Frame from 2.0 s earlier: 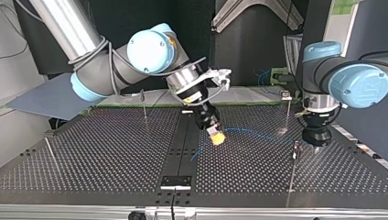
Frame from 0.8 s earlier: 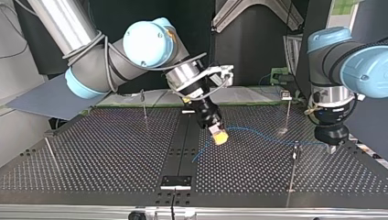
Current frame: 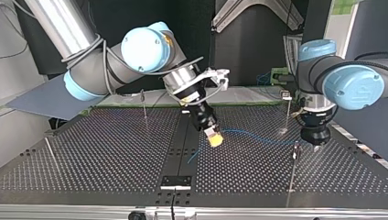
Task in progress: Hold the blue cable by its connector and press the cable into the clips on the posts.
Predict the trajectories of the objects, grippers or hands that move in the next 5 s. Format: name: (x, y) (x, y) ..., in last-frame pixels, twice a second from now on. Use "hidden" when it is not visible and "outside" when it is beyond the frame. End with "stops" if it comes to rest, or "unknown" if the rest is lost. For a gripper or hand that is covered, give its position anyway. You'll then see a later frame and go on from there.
blue cable: (270, 142) (269, 142) (269, 150) (270, 153) stops
robot's left gripper: (317, 149) (321, 157) (324, 168) (326, 172) (324, 175) (323, 173) (320, 168) (326, 148) (310, 130) (300, 121) (305, 128)
robot's right gripper: (216, 136) (211, 139) (203, 144) (202, 151) (200, 158) (202, 157) stops

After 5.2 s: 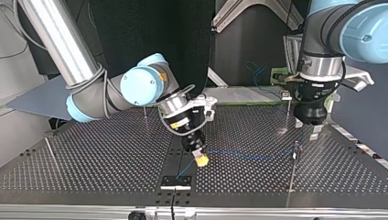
robot's left gripper: (307, 132) (302, 137) (301, 138) (302, 137) (290, 135) (278, 136) (271, 135) (272, 139) (271, 148) (270, 155) (274, 159)

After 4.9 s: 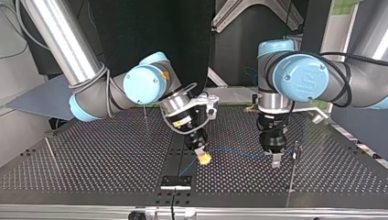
blue cable: (272, 156) (272, 156) (272, 156) (272, 154) (272, 152) (271, 147) (269, 141) (266, 133) (262, 126) (258, 122) (256, 119)
robot's left gripper: (273, 159) (268, 158) (268, 158) (266, 158) (261, 158) (269, 154) (259, 146) (251, 134) (246, 123) (238, 114) (224, 97)
robot's right gripper: (206, 154) (206, 154) (206, 153) (206, 153) (206, 153) (202, 152) (200, 145) (196, 133) (186, 123) (182, 116) (178, 107)

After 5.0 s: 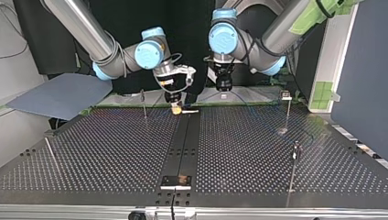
blue cable: (256, 119) (253, 119) (251, 119) (249, 118) (246, 117) (243, 116) (239, 114) (236, 112) (234, 110) (234, 113) (234, 115)
robot's left gripper: (224, 97) (217, 95) (213, 91) (207, 88) (198, 90) (189, 87) (181, 84) (173, 80) (169, 77) (166, 85) (163, 91)
robot's right gripper: (178, 107) (173, 100) (170, 85) (164, 74) (153, 79) (142, 83) (135, 83) (127, 81) (126, 83) (126, 81) (123, 84)

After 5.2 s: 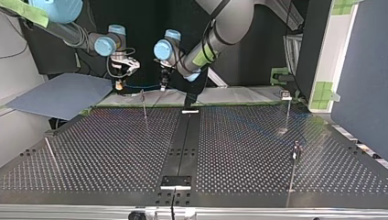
blue cable: (234, 116) (233, 116) (233, 116) (232, 117) (230, 117) (229, 118) (228, 118) (228, 120) (228, 121) (227, 122) (227, 124)
robot's left gripper: (163, 90) (162, 90) (162, 90) (161, 90) (159, 91) (156, 91) (157, 94) (160, 98) (162, 100) (164, 107) (167, 109)
robot's right gripper: (121, 86) (119, 87) (119, 88) (114, 89) (113, 91) (109, 95) (107, 96) (109, 96) (110, 97) (109, 101) (108, 106)

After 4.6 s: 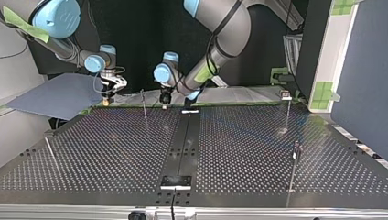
robot's left gripper: (165, 108) (167, 109) (168, 110) (170, 110) (167, 106) (164, 97) (159, 93) (152, 86) (149, 86) (151, 84) (154, 85)
robot's right gripper: (109, 102) (107, 106) (107, 108) (108, 110) (109, 110) (110, 109) (111, 109) stops

